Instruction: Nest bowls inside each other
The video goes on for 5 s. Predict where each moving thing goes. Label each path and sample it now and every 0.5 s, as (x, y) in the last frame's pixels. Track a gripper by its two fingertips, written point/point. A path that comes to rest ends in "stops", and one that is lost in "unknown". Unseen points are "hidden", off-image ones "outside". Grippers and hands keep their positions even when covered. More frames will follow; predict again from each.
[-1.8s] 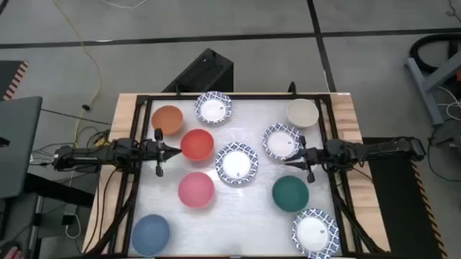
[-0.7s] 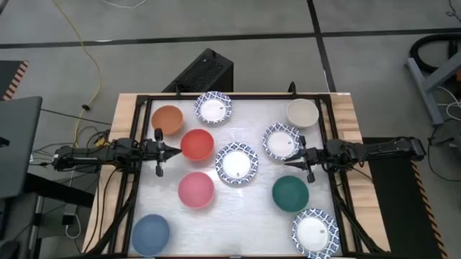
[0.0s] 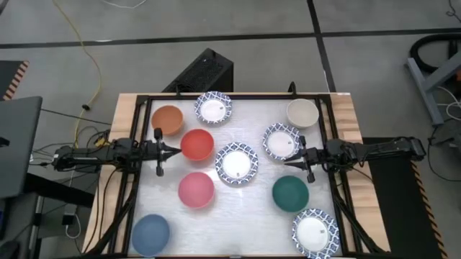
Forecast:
robot's left gripper: (181, 151)/(181, 151) (181, 151)/(181, 151) (181, 155)/(181, 155) (181, 152)/(181, 152) (180, 147)/(180, 149) (173, 128)/(173, 130) (166, 128)/(167, 131) (174, 131)/(174, 137) (169, 119)/(171, 125) (171, 125)/(173, 130) (171, 127)/(174, 133)
robot's right gripper: (283, 165)/(282, 161) (283, 165)/(282, 161) (283, 165)/(282, 161) (283, 165)/(282, 161) (282, 158)/(282, 155) (291, 144)/(290, 141) (287, 135)/(287, 129) (273, 139)/(274, 126) (248, 136)/(252, 124) (246, 137)/(252, 128) (245, 144)/(251, 136)

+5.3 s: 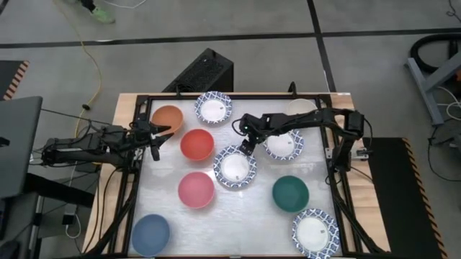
blue patterned paper bowl: (235, 167) (235, 167) (235, 167) (235, 166) (234, 163) (232, 156) (233, 148) (232, 141) (227, 128) (213, 101) (210, 98)
robot's right gripper: (244, 145)/(249, 137) (240, 147)/(244, 138) (238, 149)/(242, 140) (240, 151)/(244, 142) (241, 149)/(242, 146) (241, 145)/(242, 145) (244, 137)/(244, 137) (245, 132)/(245, 132) (237, 119)/(237, 118) (228, 93)/(228, 93) (225, 96)/(225, 96)

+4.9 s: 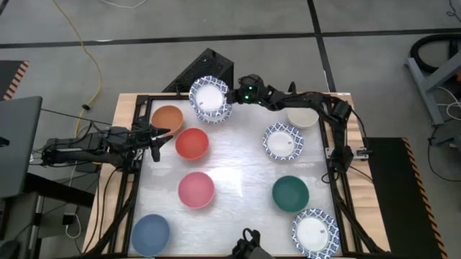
blue patterned paper bowl: (210, 97) (213, 101) (214, 101) (213, 99) (213, 100) (210, 104) (210, 106) (211, 108) stops
robot's right gripper: (225, 94)/(225, 94) (228, 98)/(228, 98) (229, 98)/(229, 98) (228, 96)/(229, 96) (228, 94)/(228, 94) (222, 98)/(222, 98) (224, 101)/(224, 101) (222, 102)/(226, 101) (220, 101)/(226, 99) (223, 100)/(229, 97) (262, 101)/(267, 95)

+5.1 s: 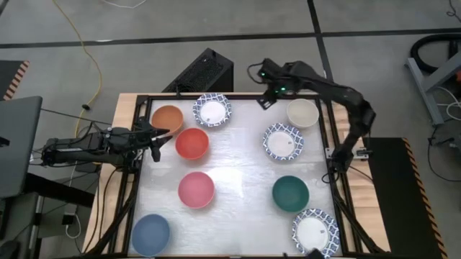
blue patterned paper bowl: (282, 142) (282, 142) (282, 142) (282, 142) (282, 142) (282, 142) (282, 141) (272, 143) (263, 142) (258, 138) (249, 125)
robot's right gripper: (268, 99)/(275, 94) (293, 123)/(300, 119) (299, 145)/(307, 144) (296, 147)/(304, 147) (297, 146)/(304, 147) (295, 146)/(302, 147) (295, 146)/(296, 146) (286, 146)/(287, 146) (277, 143)/(278, 143) (272, 140)/(273, 140) (263, 126)/(263, 126)

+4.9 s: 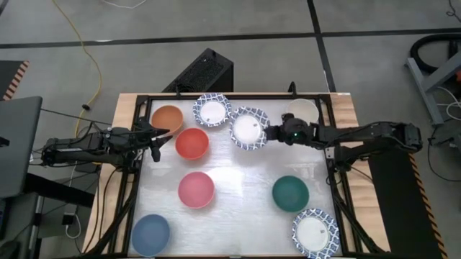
blue patterned paper bowl: (249, 128) (246, 113) (227, 106) (217, 103) (214, 103) (213, 105) (213, 106) stops
robot's right gripper: (264, 129)/(264, 129) (262, 116)/(262, 116) (242, 107)/(242, 107) (230, 102)/(230, 102) (227, 103)/(228, 103) (228, 106)/(228, 106) (227, 105)/(228, 105) (227, 105)/(228, 105) (225, 105)/(228, 105) (224, 103)/(230, 102) (224, 103)/(231, 102)

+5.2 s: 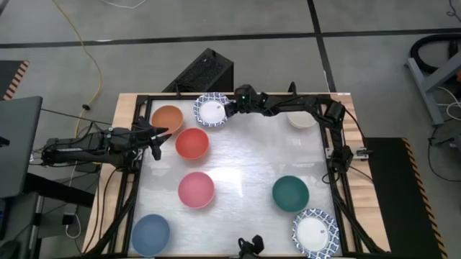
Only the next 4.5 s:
robot's right gripper: (225, 107)/(232, 104) (231, 111)/(238, 107) (250, 126)/(256, 120) (284, 159)/(291, 153) (309, 180)/(318, 174) (321, 195)/(330, 189) (317, 211)/(325, 203) (320, 213)/(325, 205) (319, 204)/(323, 197) (318, 208)/(322, 202)

